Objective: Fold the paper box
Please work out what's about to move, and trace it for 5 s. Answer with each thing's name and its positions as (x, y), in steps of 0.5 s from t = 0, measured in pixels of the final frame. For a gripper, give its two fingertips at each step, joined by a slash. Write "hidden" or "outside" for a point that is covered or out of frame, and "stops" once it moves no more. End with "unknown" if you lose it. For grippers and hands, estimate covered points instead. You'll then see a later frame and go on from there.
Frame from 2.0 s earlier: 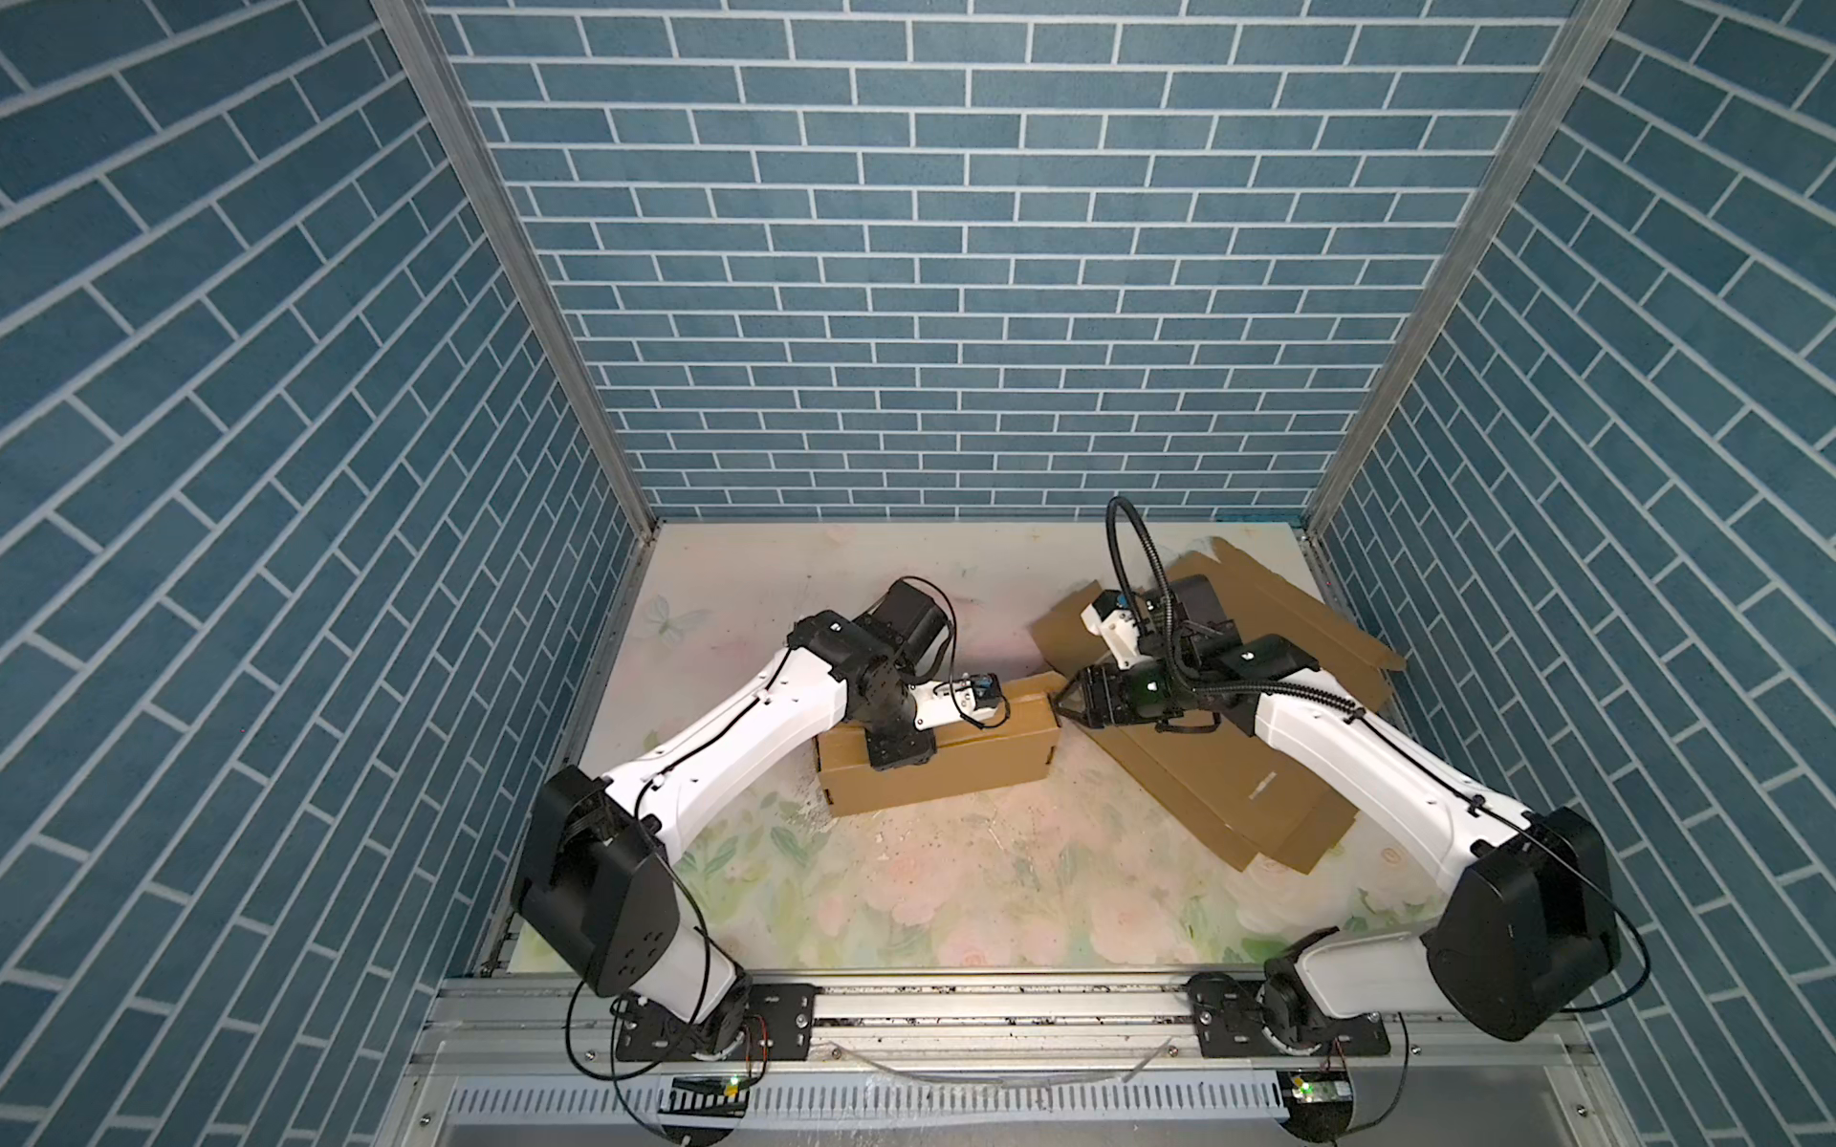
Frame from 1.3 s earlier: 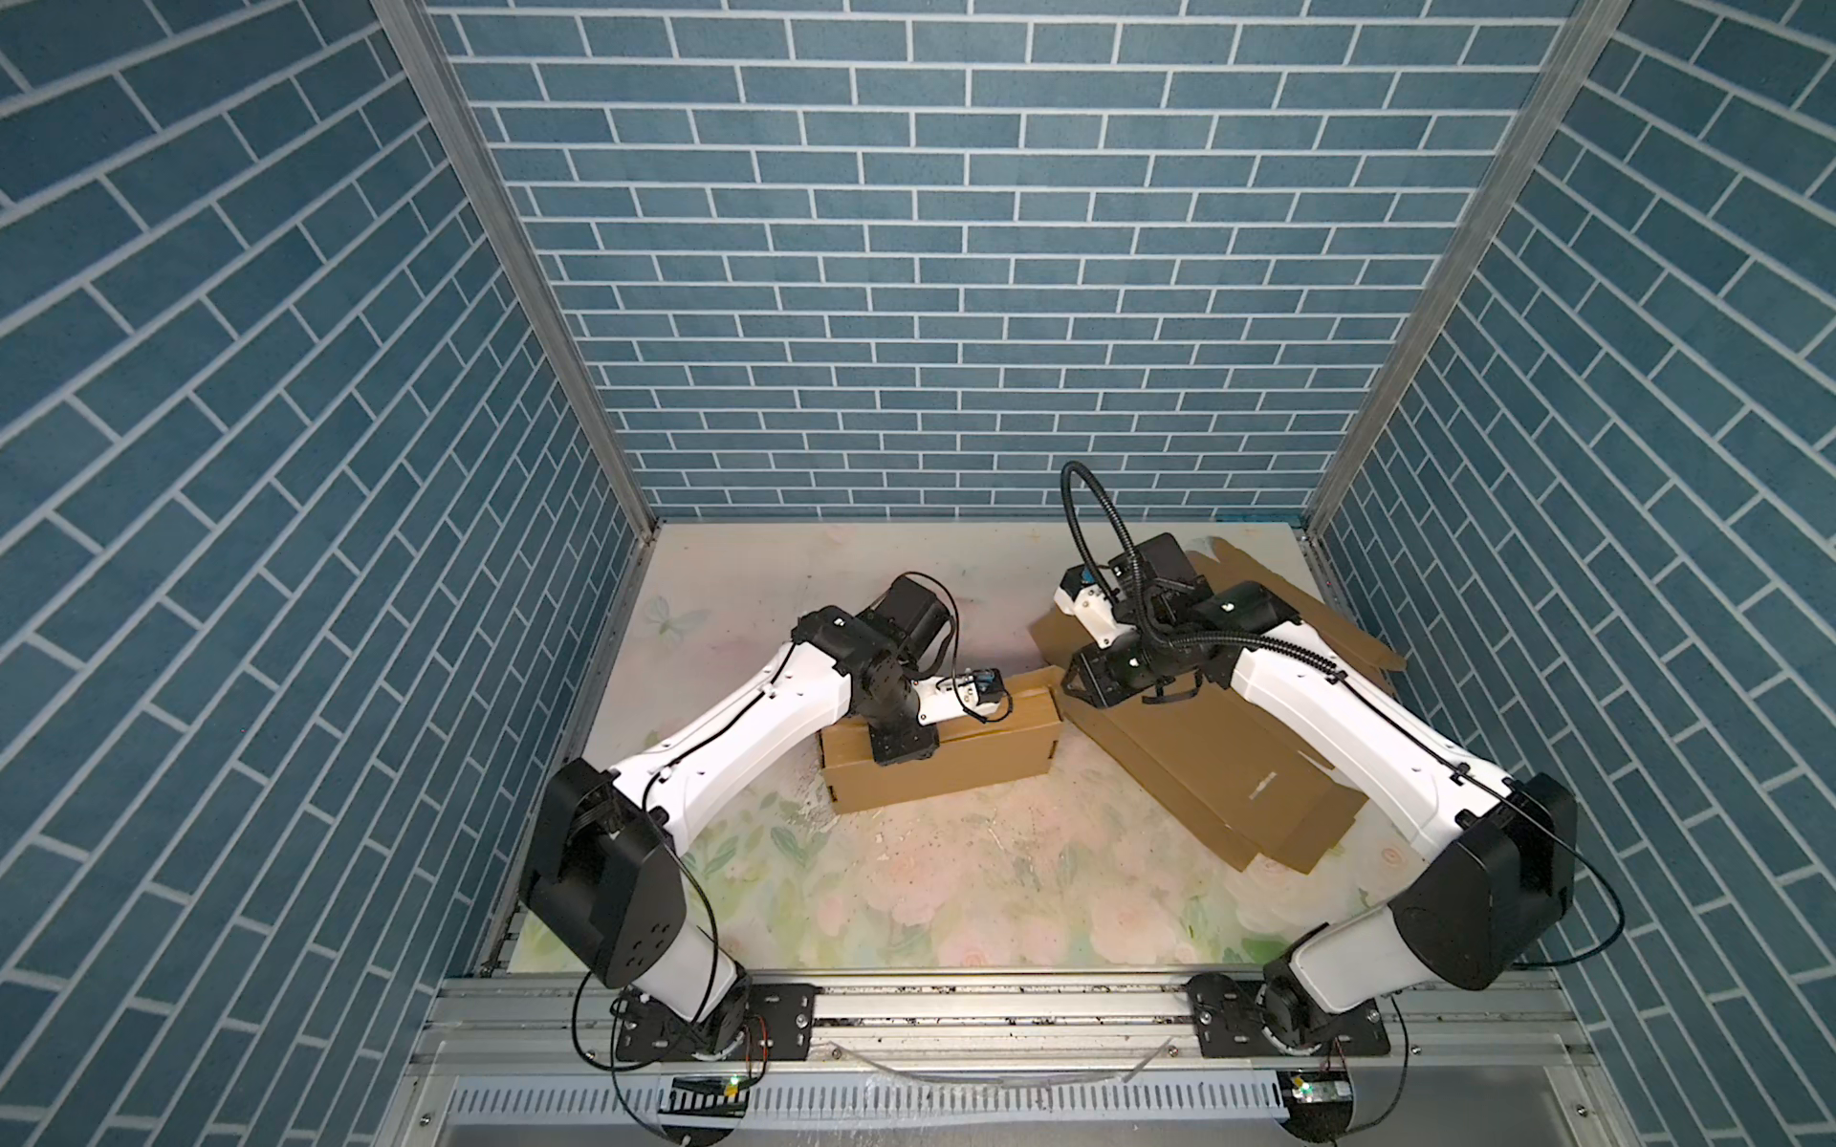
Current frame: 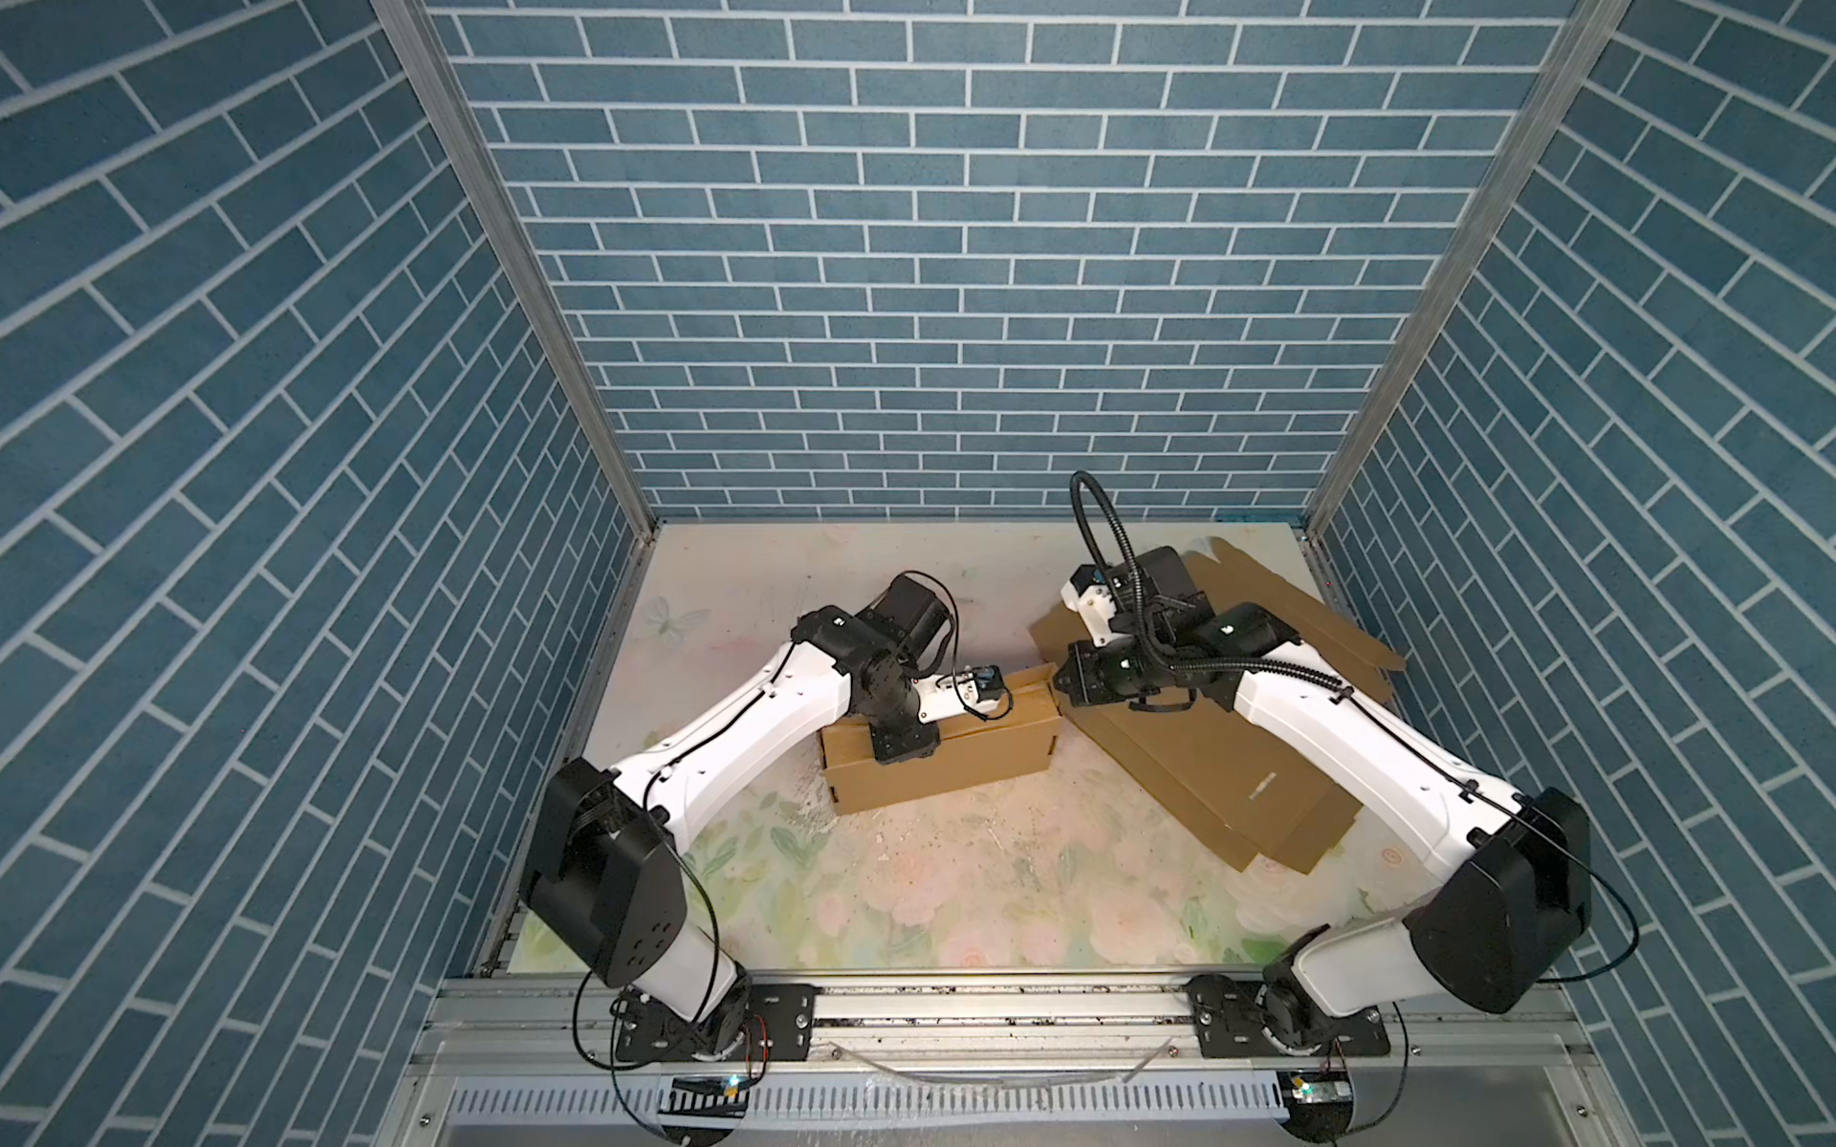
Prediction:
robot's left gripper: (923, 728)/(929, 754) (918, 708)/(929, 752) (918, 695)/(933, 749) (879, 671)/(909, 717) (805, 738)/(844, 767) (809, 743)/(832, 757) (804, 731)/(826, 745) (816, 728)/(822, 731) (823, 724)/(828, 727) stops

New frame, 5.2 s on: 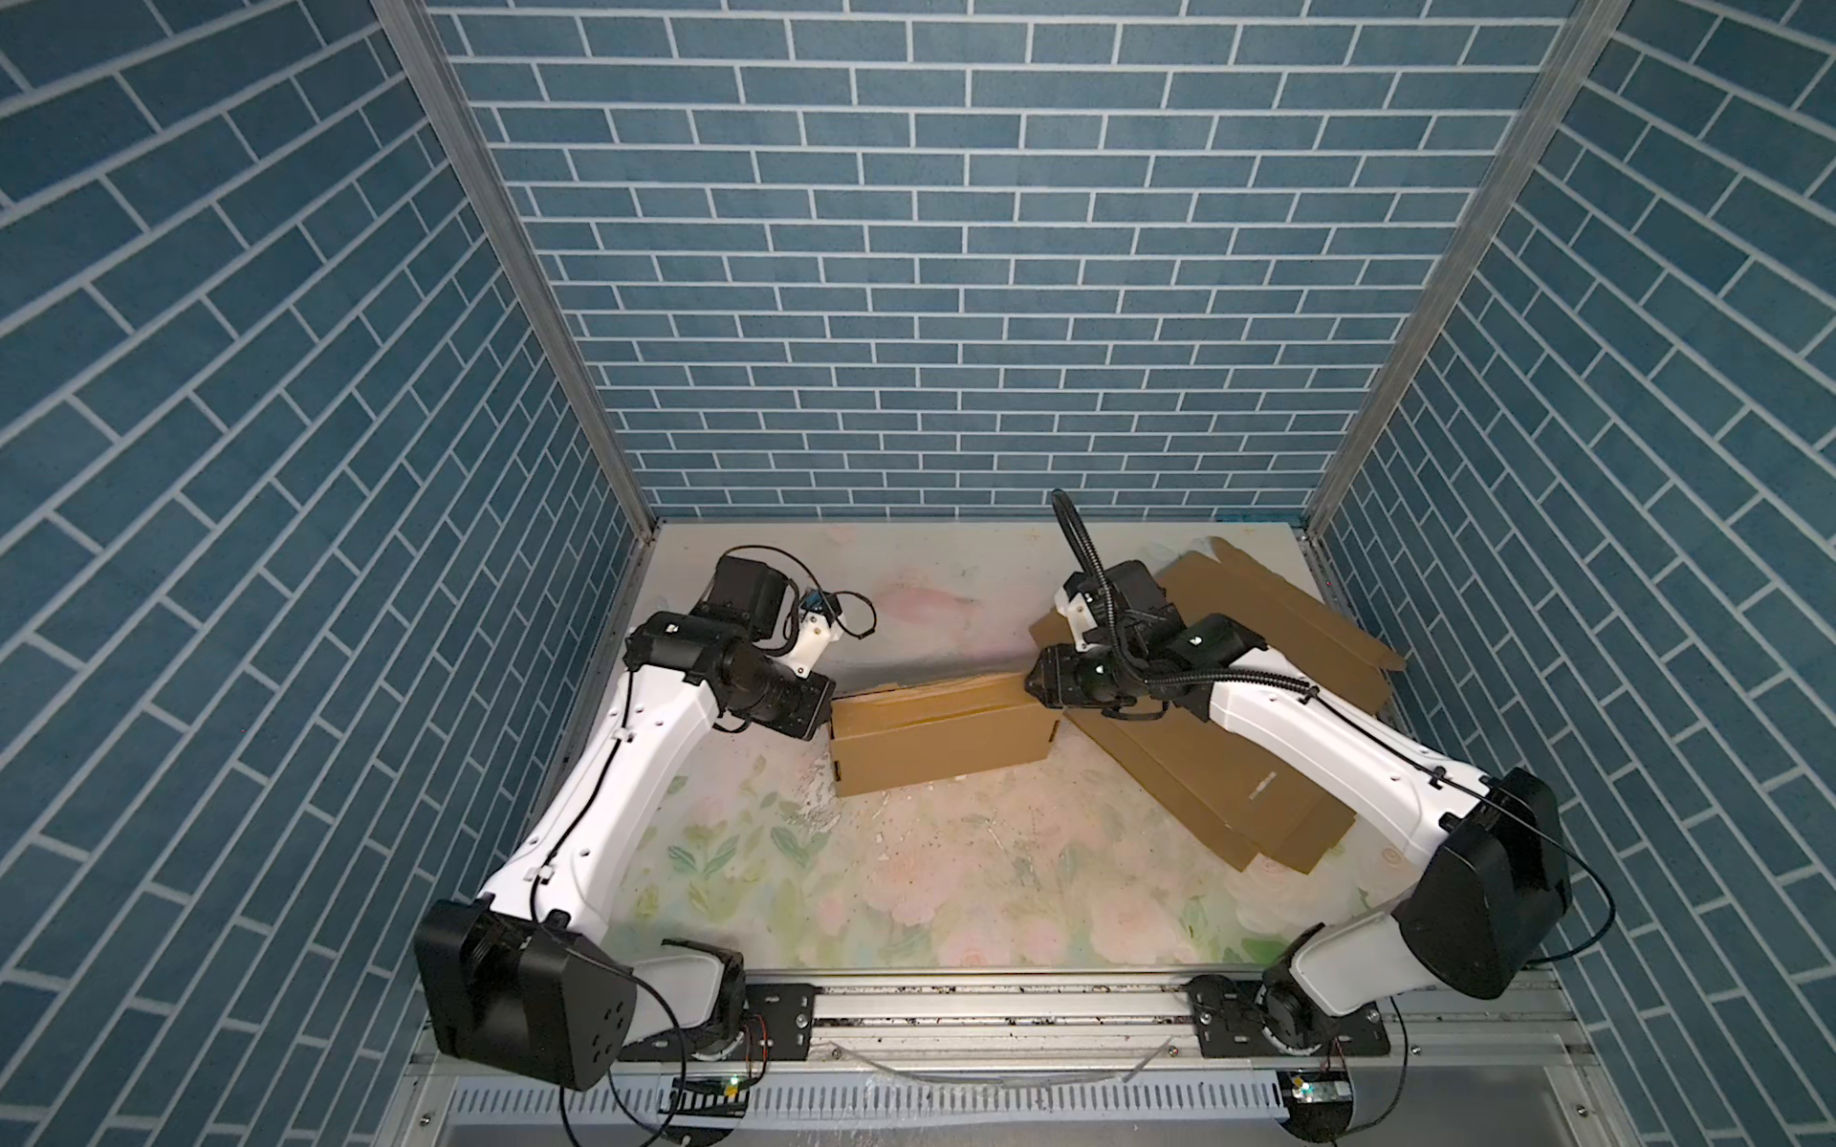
robot's right gripper: (1028, 684)/(1062, 686) (1041, 683)/(1080, 679) (1043, 683)/(1075, 680) (1036, 687)/(1074, 684) (1033, 681)/(1071, 678) (1032, 676)/(1070, 673) (1032, 673)/(1070, 671) (1033, 682)/(1072, 679) (1050, 695)/(1095, 696) (1060, 661)/(1099, 683) (1052, 636)/(1086, 667)

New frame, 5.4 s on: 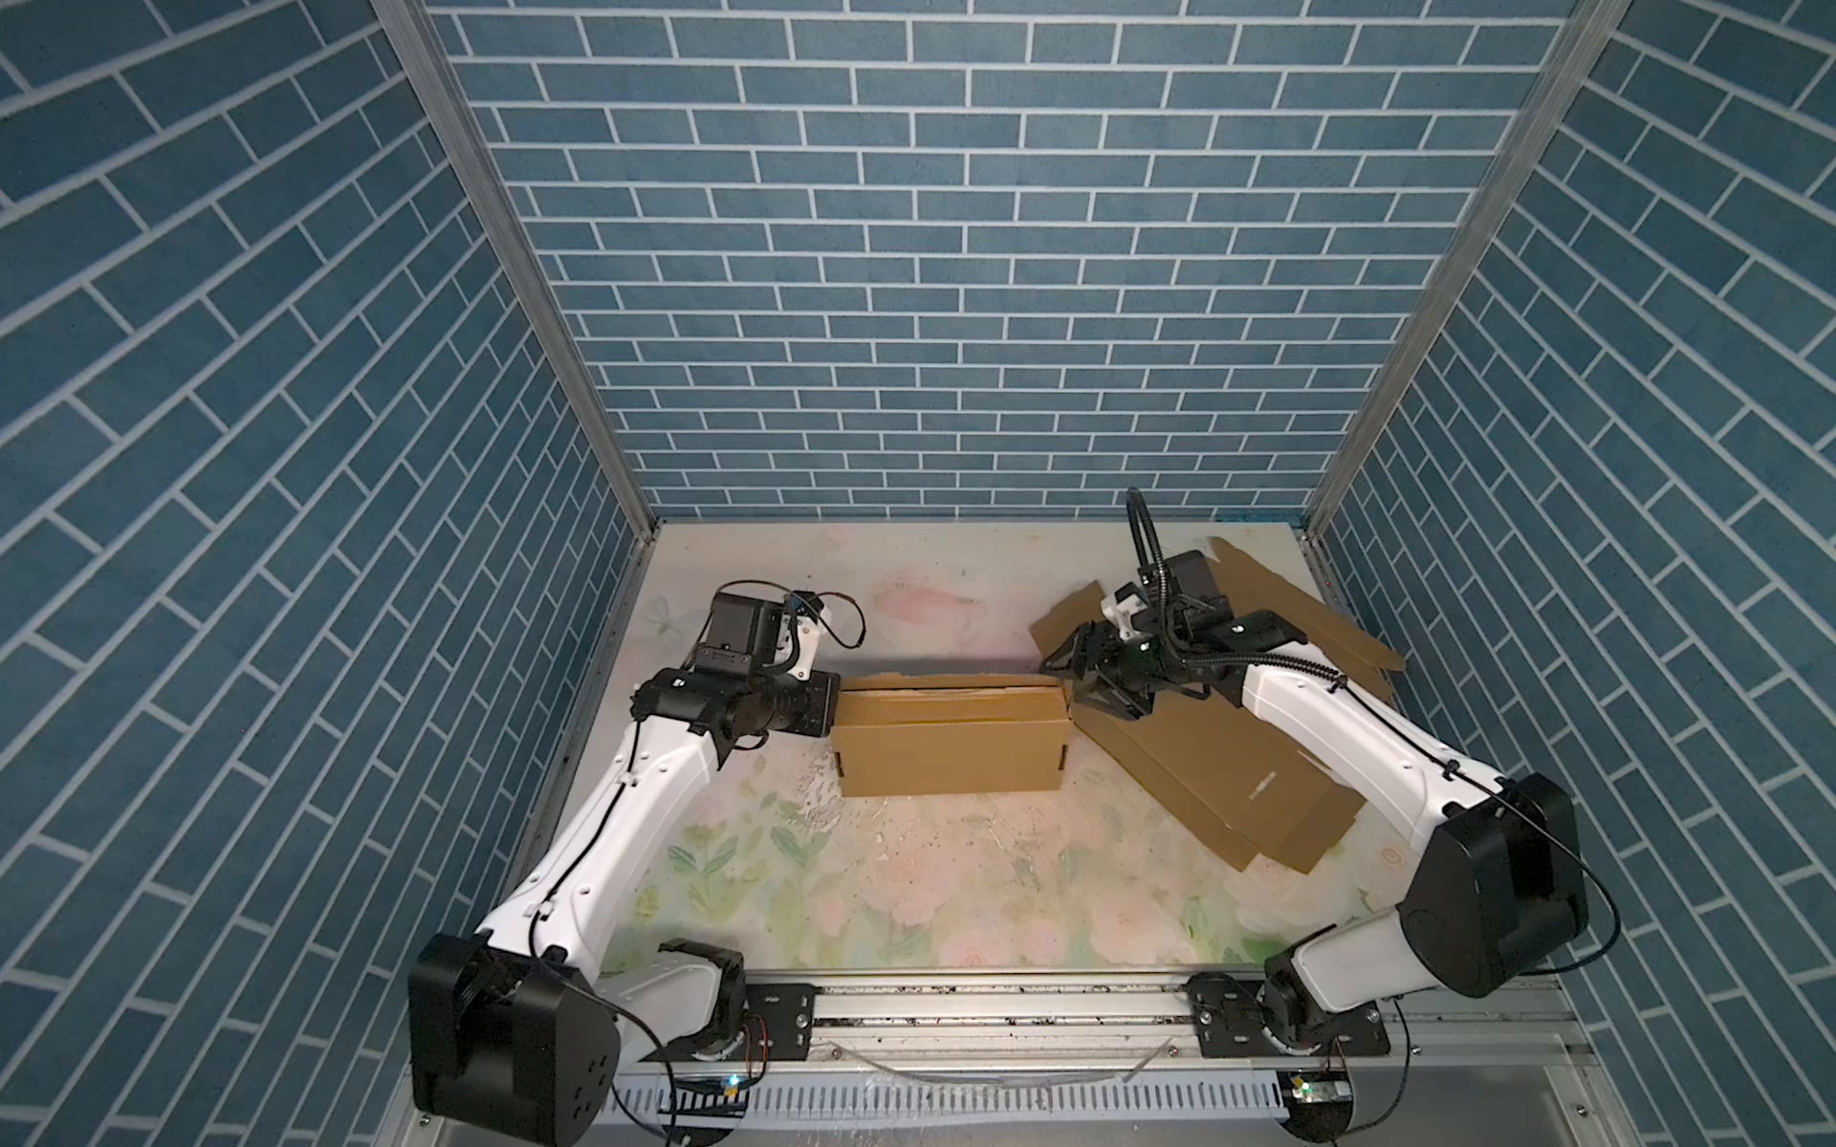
robot's left gripper: (835, 701)/(836, 701) (834, 715)/(841, 716) (837, 716)/(840, 717) (836, 715)/(838, 715) (839, 715)/(841, 715) (840, 714)/(841, 715) (839, 719)/(852, 721) (830, 738)/(862, 745) (829, 733)/(869, 739) (819, 717)/(854, 713) (825, 751)/(845, 743)
robot's right gripper: (1043, 668)/(1075, 695) (1043, 688)/(1068, 709) (1044, 689)/(1074, 717) (1041, 694)/(1069, 723) (1047, 691)/(1075, 720) (1059, 698)/(1076, 715) stops

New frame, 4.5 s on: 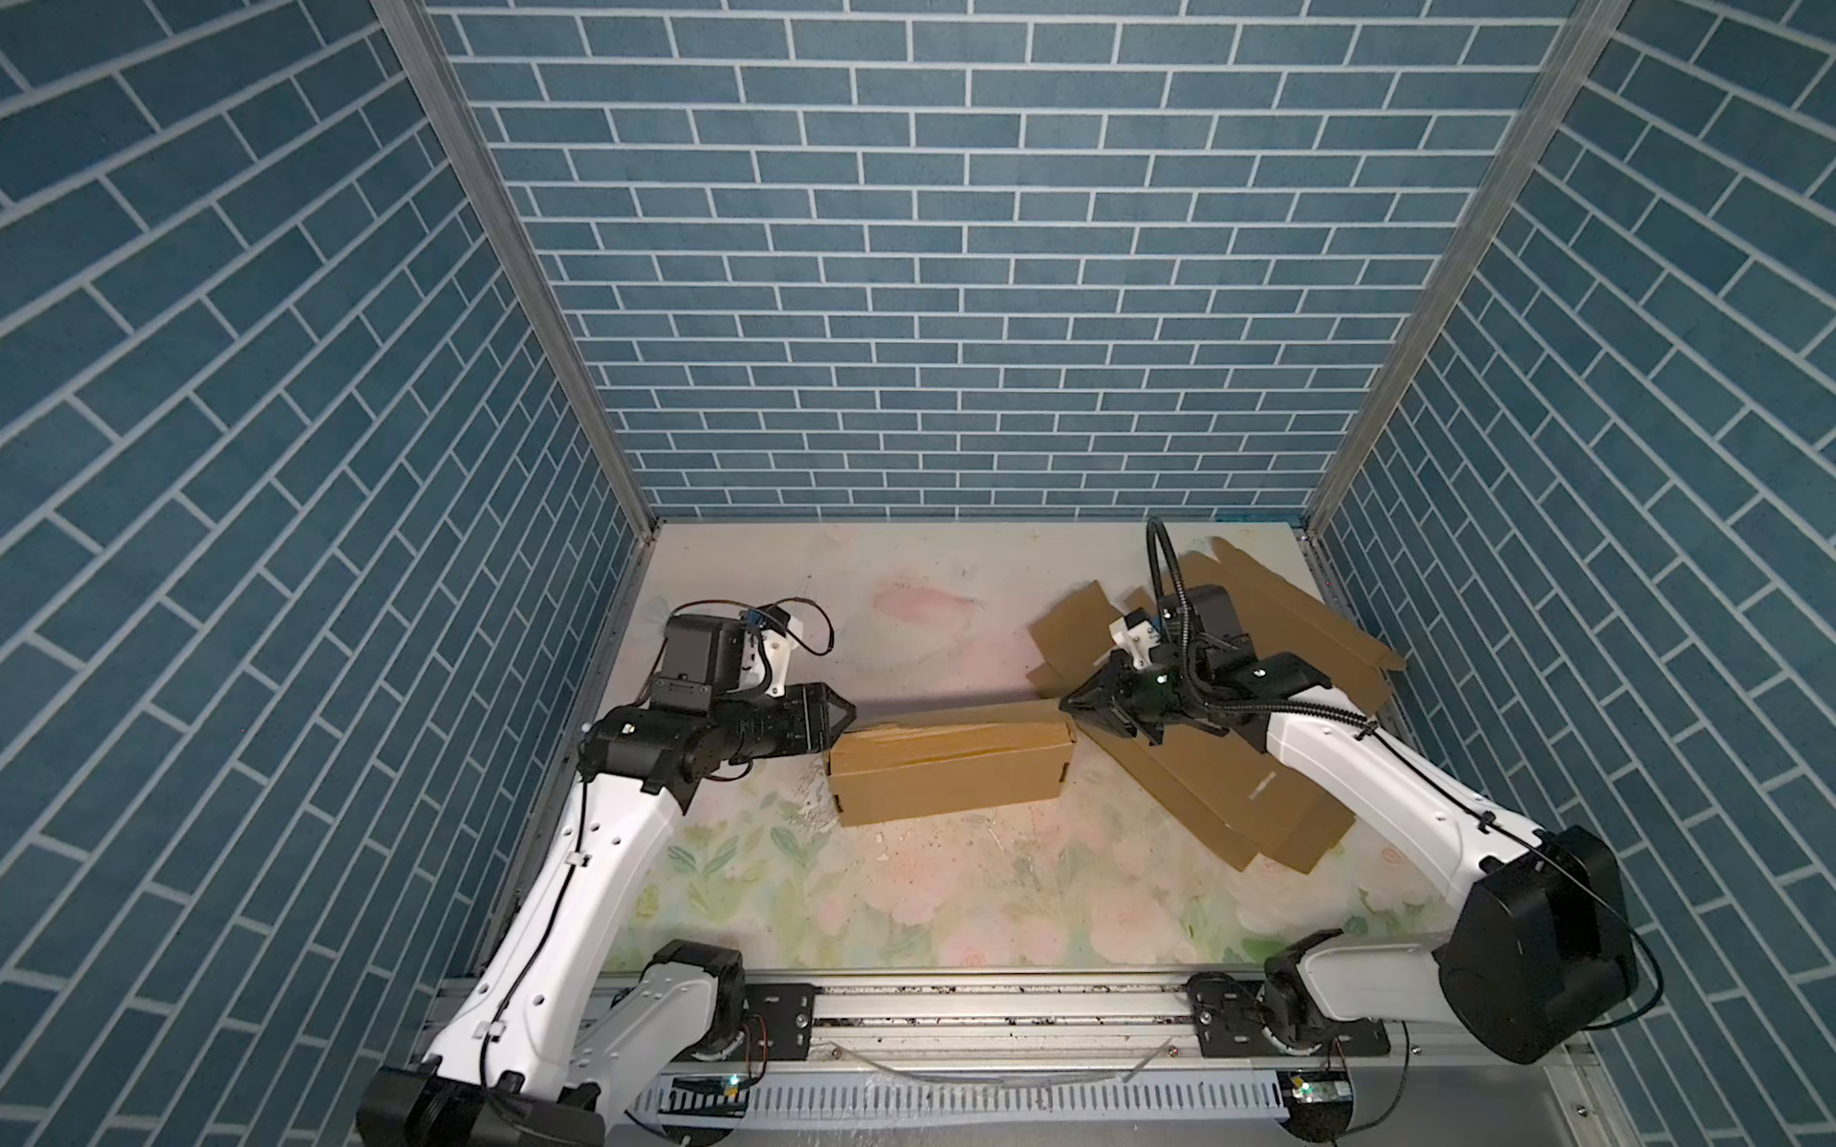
folded brown cardboard box: (953, 763) (953, 763) (953, 763) (955, 763) (955, 763) (954, 764) (953, 766) (936, 684) (914, 662) (907, 703) (914, 703)
robot's left gripper: (819, 717)/(854, 713) (825, 751)/(845, 743) (831, 744)/(847, 738) (834, 740)/(845, 736) (835, 736)/(844, 733) (835, 735)/(845, 732) (830, 735)/(845, 730) (735, 666)/(772, 652) (683, 665)/(753, 637) (709, 662)/(766, 640) (785, 670)/(856, 674)
robot's right gripper: (1062, 706)/(1067, 710) (1061, 706)/(1068, 713) (1062, 716)/(1096, 732) (1053, 727)/(1074, 739) (1032, 712)/(1074, 691) (980, 748)/(997, 697) (971, 761)/(975, 730) (954, 673)/(961, 642) (924, 704)/(930, 661) (929, 759)/(946, 703) (1031, 699)/(1076, 706)

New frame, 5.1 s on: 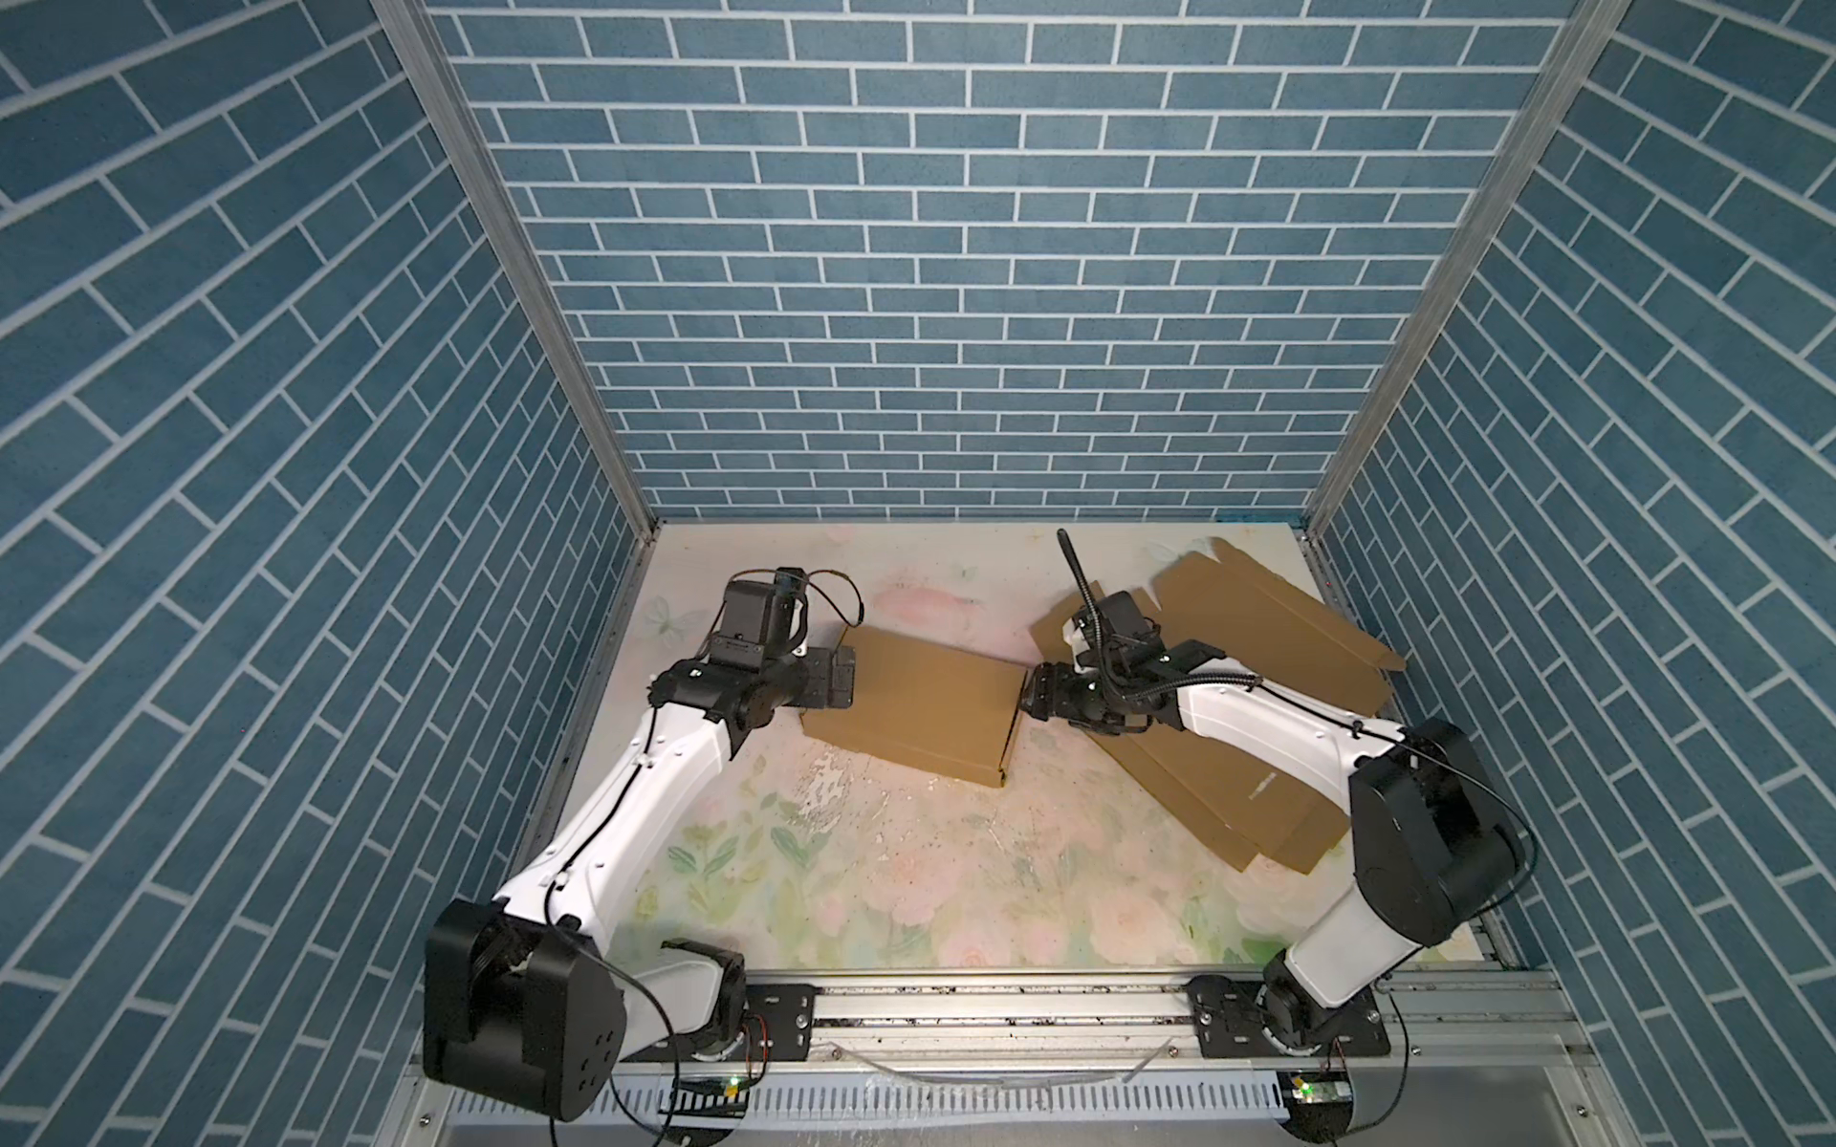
folded brown cardboard box: (915, 703) (886, 694) (861, 692) (832, 703) (787, 720) (743, 719) (730, 717) (717, 715) stops
robot's left gripper: (776, 662)/(848, 666) (747, 674)/(799, 666) (732, 689)/(781, 679) (750, 705)/(799, 695) (748, 704)/(797, 694) (744, 702)/(795, 694) (743, 679)/(792, 674) (874, 652)/(920, 660) (962, 614)/(1007, 623) (993, 601)/(1038, 610) (1027, 606)/(1062, 614)
robot's right gripper: (1020, 703)/(1066, 714) (941, 724)/(979, 739) (932, 697)/(979, 693) (898, 682)/(937, 677) (825, 743)/(861, 747) (758, 743)/(790, 755) (778, 726)/(812, 739) (1031, 660)/(1067, 672) (1126, 695)/(1164, 711) (1149, 709)/(1186, 727) (1167, 708)/(1203, 728)

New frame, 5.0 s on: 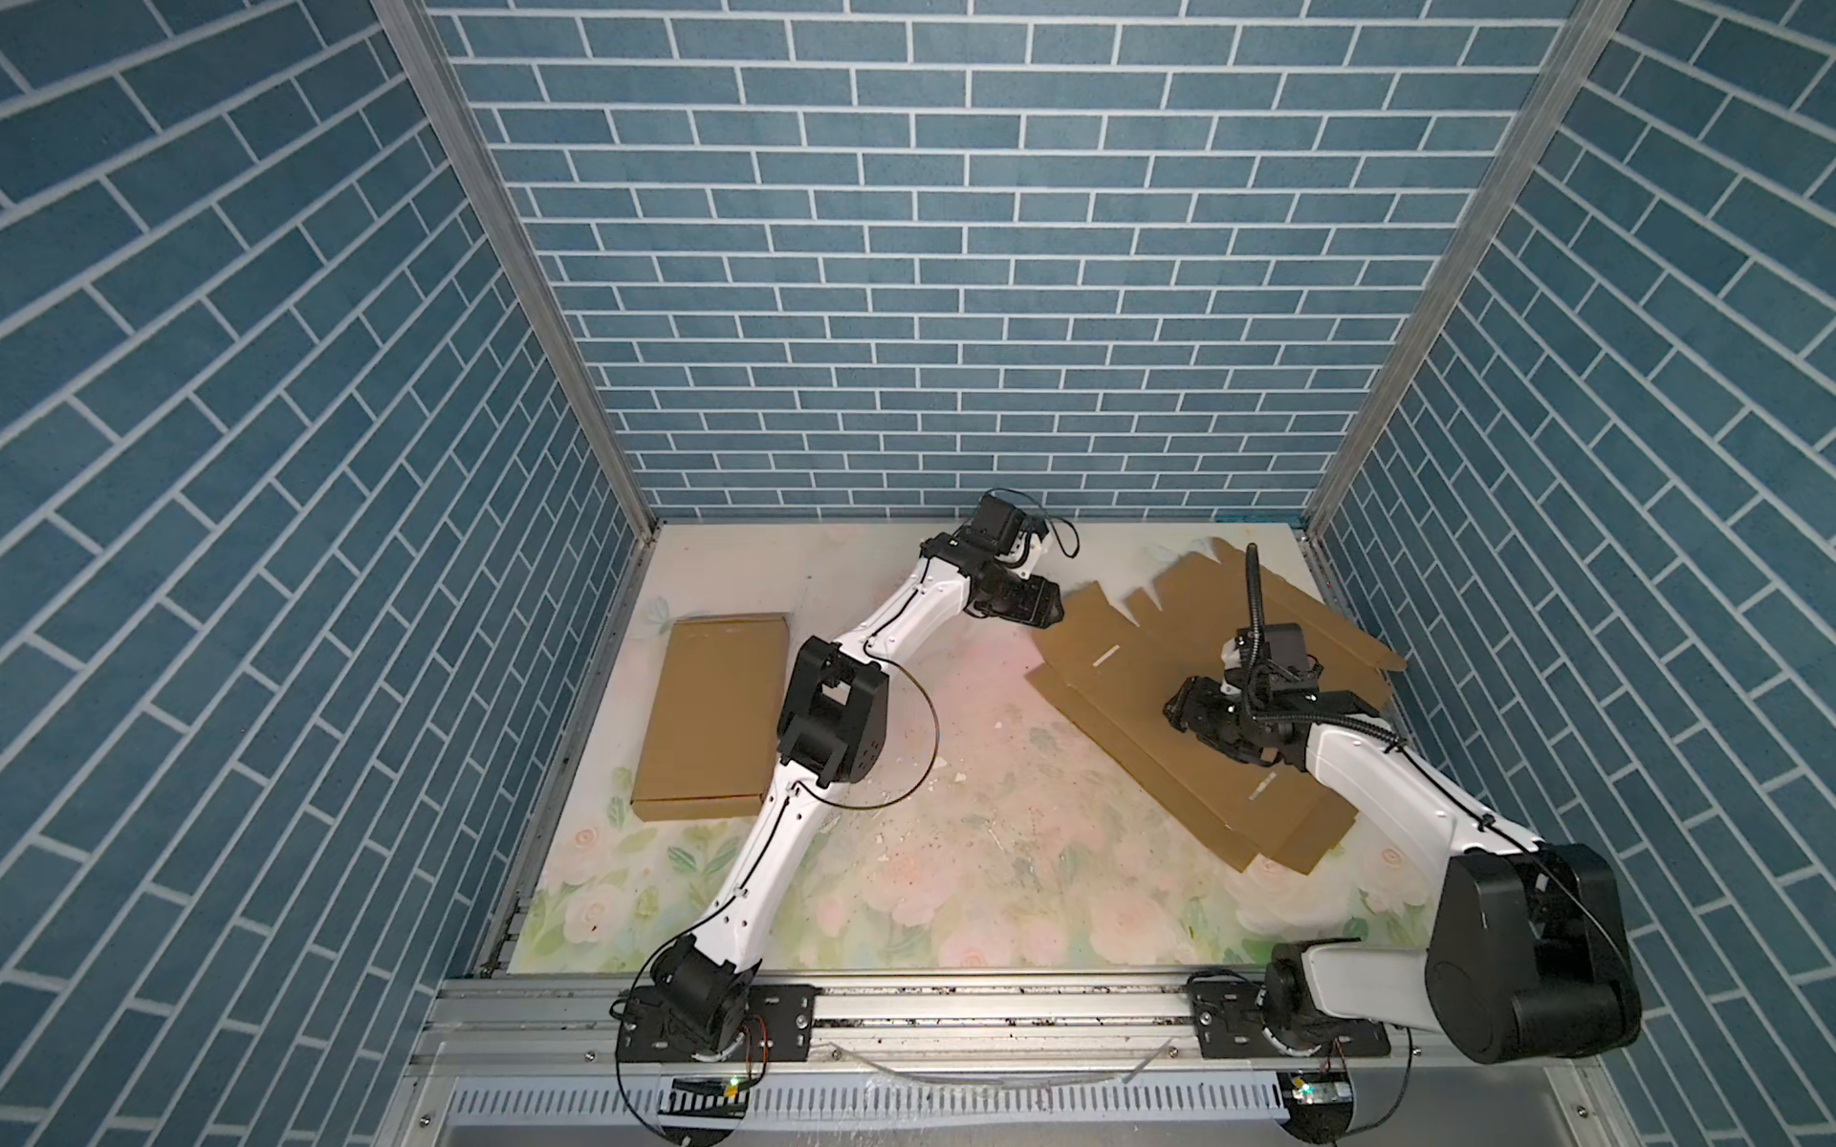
flat die-cut cardboard sheet: (1219, 694) (1219, 691) (1159, 700) (1066, 731) (1058, 728) (1055, 725) (1054, 725) (1050, 721) (1033, 703) (1006, 690) (993, 677)
robot's left gripper: (1027, 606)/(1062, 614) (1055, 626)/(1056, 626) (992, 667)/(992, 667) (897, 753)/(897, 753) (865, 746)/(900, 743) (888, 695)/(927, 699) (872, 717)/(906, 719) (892, 733)/(899, 733) (900, 758)/(901, 758) stops
robot's right gripper: (1167, 708)/(1203, 728) (1171, 693)/(1206, 711) (1155, 700)/(1185, 716) (1095, 685)/(1125, 696) (1160, 678)/(1203, 697) (1195, 781)/(1248, 805) (1192, 787)/(1224, 803) (1196, 759)/(1210, 766) (1169, 680)/(1183, 686) (1169, 660)/(1213, 679) (1175, 734)/(1222, 762)

